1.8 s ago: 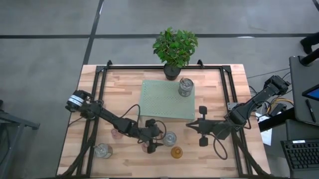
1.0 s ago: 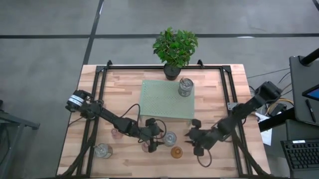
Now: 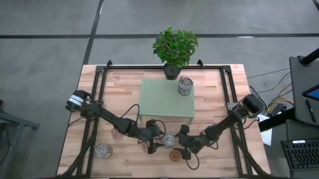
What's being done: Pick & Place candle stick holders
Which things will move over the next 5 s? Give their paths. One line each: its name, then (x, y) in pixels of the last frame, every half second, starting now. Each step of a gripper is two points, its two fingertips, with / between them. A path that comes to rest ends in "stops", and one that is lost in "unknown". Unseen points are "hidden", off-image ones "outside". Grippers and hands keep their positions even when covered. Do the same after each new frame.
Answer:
silver candle holder with pink handle: (167, 140) (167, 142) (166, 143) (165, 143) (165, 143) (164, 143) (168, 138) (175, 127) (184, 113) (186, 105) (185, 103)
robot's left gripper: (164, 133)/(165, 144) (165, 134)/(166, 145) (165, 135)/(165, 146) (165, 137)/(164, 149) (161, 137)/(161, 149) (159, 136)/(159, 149) (159, 135)/(159, 148) (160, 134)/(159, 148) (160, 134)/(160, 147) stops
robot's right gripper: (174, 148)/(174, 137) (170, 148)/(171, 136) (167, 149)/(168, 137) (167, 150)/(167, 138) (166, 148)/(167, 137) (167, 149)/(167, 137) (169, 144)/(170, 132) (175, 135)/(176, 123) (183, 118)/(188, 107) (185, 110)/(191, 101) (183, 109)/(190, 100)

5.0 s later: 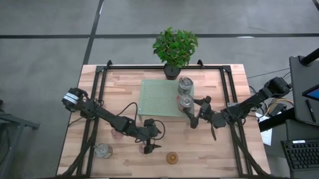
silver candle holder with pink handle: (185, 103) (184, 104) (178, 106) (178, 106) (178, 106) (178, 106) (178, 106) (178, 106) (181, 104) (183, 102) (184, 100)
robot's left gripper: (161, 132)/(161, 146) (161, 132)/(161, 146) (161, 132)/(161, 146) (161, 132)/(161, 146) (165, 132)/(165, 145) (169, 128)/(170, 139) (171, 121)/(171, 122) (172, 111)/(172, 111) (174, 107)/(174, 107) (176, 103)/(176, 103) (177, 106)/(177, 106)
robot's right gripper: (183, 109)/(190, 100) (183, 110)/(189, 99) (181, 116)/(186, 104) (184, 115)/(189, 103) (189, 129)/(190, 116) (192, 134)/(191, 126) (193, 133)/(193, 133) stops

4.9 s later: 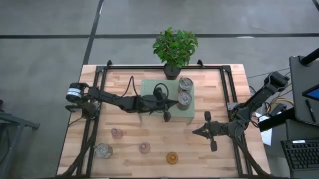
silver candle holder with yellow handle: (103, 151) (103, 151) (103, 151) hidden hidden hidden hidden hidden (113, 141) (113, 138) (113, 135)
pink glass candle holder: (117, 134) (117, 134) (117, 134) (117, 134) (117, 134) (117, 134) (117, 134) (118, 133) (121, 121) (122, 118) (122, 118)
robot's left gripper: (177, 102)/(177, 102) (160, 127)/(160, 127) (135, 150)/(135, 150) (124, 154)/(126, 159) (112, 152)/(115, 158) (106, 149)/(110, 154) (106, 151)/(110, 156) (116, 153)/(117, 154) (118, 154)/(118, 154) (116, 145)/(116, 146) (107, 146)/(107, 146)

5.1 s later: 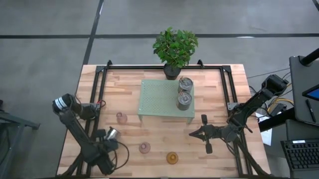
silver candle holder with yellow handle: (113, 135) (108, 131) (106, 129) (104, 126) (103, 125) (103, 125) hidden (107, 144) (110, 146) stops
robot's left gripper: (105, 146)/(105, 146) (104, 141)/(104, 142) (101, 135)/(101, 140) (99, 129)/(98, 134) (102, 129)/(102, 130) (102, 132)/(102, 132) (106, 139)/(106, 140) (107, 138)/(107, 139) (109, 141)/(110, 143) (108, 148)/(108, 148) (108, 148)/(108, 148)

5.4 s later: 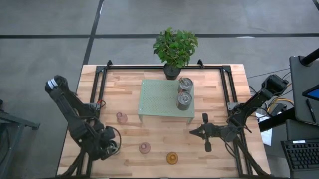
silver candle holder with yellow handle: (111, 148) (112, 148) (113, 149) (113, 149) (113, 149) (114, 148) (114, 148) (115, 146) (118, 142) (122, 137) (129, 123)
robot's left gripper: (110, 144)/(111, 145) (110, 144)/(112, 149) (111, 145)/(112, 149) (110, 147)/(111, 148) (111, 147)/(111, 148) (111, 147)/(111, 147) (112, 146)/(112, 147) (113, 144)/(113, 145) (115, 141)/(115, 142) (119, 133)/(119, 134) (126, 120)/(127, 120)

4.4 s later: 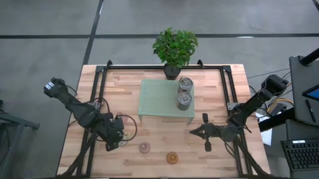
silver candle holder with yellow handle: (121, 139) (128, 126) (136, 112) (146, 103) (155, 101) (162, 98) (168, 96) (172, 94) stops
robot's left gripper: (118, 135)/(118, 136) (125, 123)/(125, 123) (132, 105)/(132, 106) (146, 98)/(146, 98) (154, 96)/(155, 96) (166, 93)/(166, 94) (170, 89)/(170, 90) (173, 89)/(173, 90) (173, 88)/(174, 92) stops

